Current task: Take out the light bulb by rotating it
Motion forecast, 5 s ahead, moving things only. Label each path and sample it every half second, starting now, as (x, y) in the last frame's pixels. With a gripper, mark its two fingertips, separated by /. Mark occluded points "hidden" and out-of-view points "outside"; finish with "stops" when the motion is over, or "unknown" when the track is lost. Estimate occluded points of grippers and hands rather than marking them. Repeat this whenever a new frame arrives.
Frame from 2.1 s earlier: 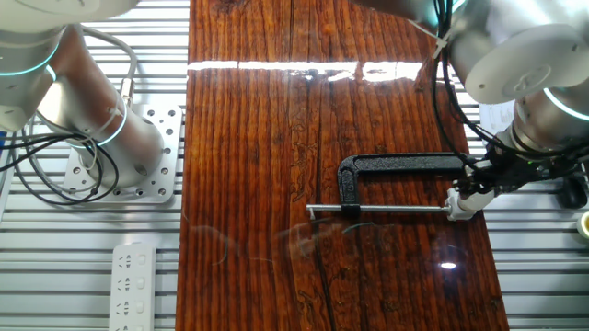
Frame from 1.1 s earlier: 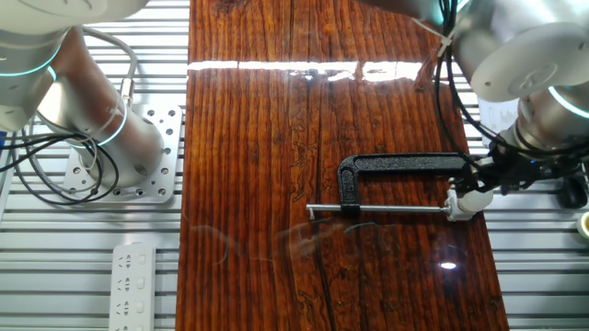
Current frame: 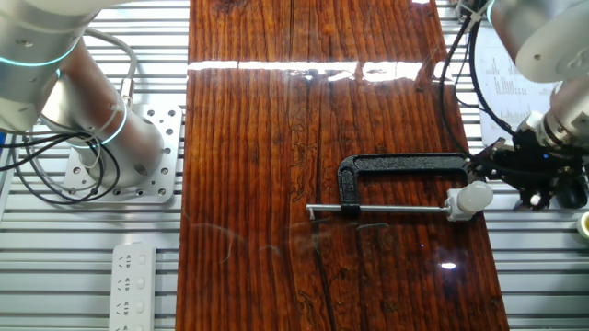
gripper: (475, 181)/(515, 208) (477, 180)/(505, 217) (477, 181)/(494, 219) (474, 179)/(485, 210) (469, 180)/(480, 211) (470, 179)/(480, 209) (470, 183)/(478, 206) (469, 184)/(480, 206) (467, 186)/(482, 206) (465, 188)/(484, 204) (464, 191)/(487, 202)

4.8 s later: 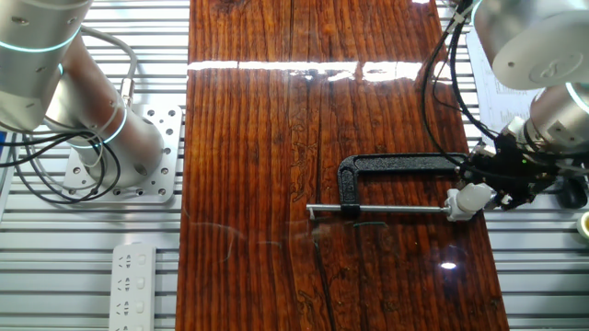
gripper: (464, 189)/(485, 204) (464, 191)/(487, 201) (463, 193)/(488, 199) (465, 193)/(489, 198) (465, 195)/(489, 200) (464, 192)/(497, 198) (469, 188)/(513, 202) (470, 183)/(509, 210) (478, 184)/(499, 212) (480, 182)/(494, 213) (477, 177)/(487, 209)

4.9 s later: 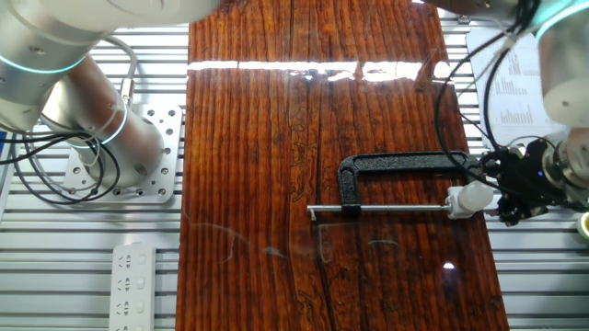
gripper: (477, 177)/(487, 209) (475, 179)/(483, 210) (476, 179)/(483, 211) (475, 177)/(482, 209) (475, 182)/(480, 206) (475, 183)/(481, 206) (473, 183)/(483, 205) (470, 184)/(485, 205) (469, 186)/(487, 203) (467, 188)/(489, 201) (467, 190)/(490, 198)

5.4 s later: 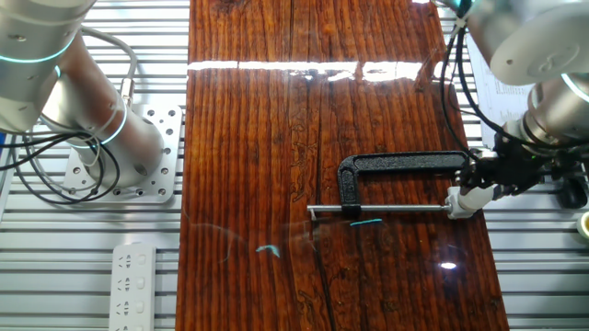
gripper: (467, 192)/(491, 196) (466, 194)/(490, 193) (467, 194)/(489, 190) (468, 195)/(489, 188) (469, 196)/(489, 187) (470, 195)/(489, 186) (473, 193)/(496, 182) (468, 189)/(515, 173) (469, 186)/(514, 185) (473, 181)/(516, 198) (475, 177)/(512, 207)

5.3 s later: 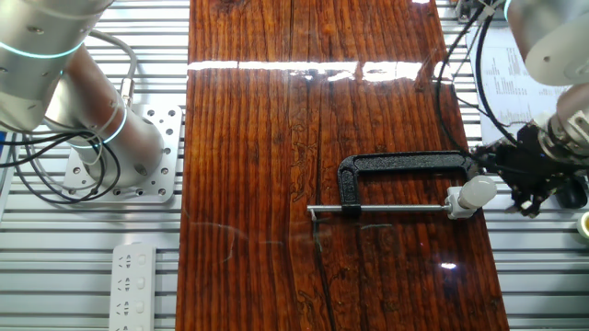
gripper: (476, 174)/(508, 208) (471, 166)/(495, 203) (473, 173)/(489, 202) (473, 174)/(487, 203) (474, 179)/(485, 203) stops

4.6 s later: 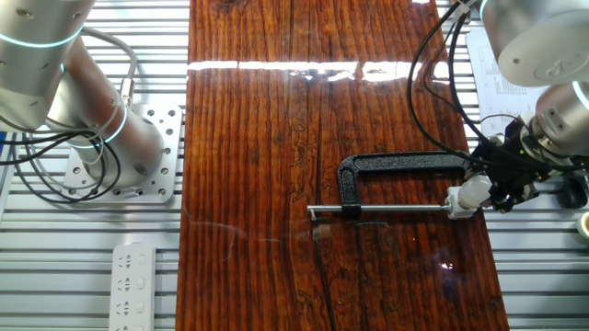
white light bulb: (475, 193) (473, 189) (474, 179) (472, 170) (464, 152) (456, 133) (455, 125) stops
gripper: (471, 180)/(483, 201) (468, 177)/(484, 197) (467, 168)/(486, 186) (465, 157)/(482, 175) (457, 141)/(474, 159) (450, 121)/(465, 139) (452, 109)/(467, 127) (450, 111)/(466, 128) (452, 107)/(467, 124) stops

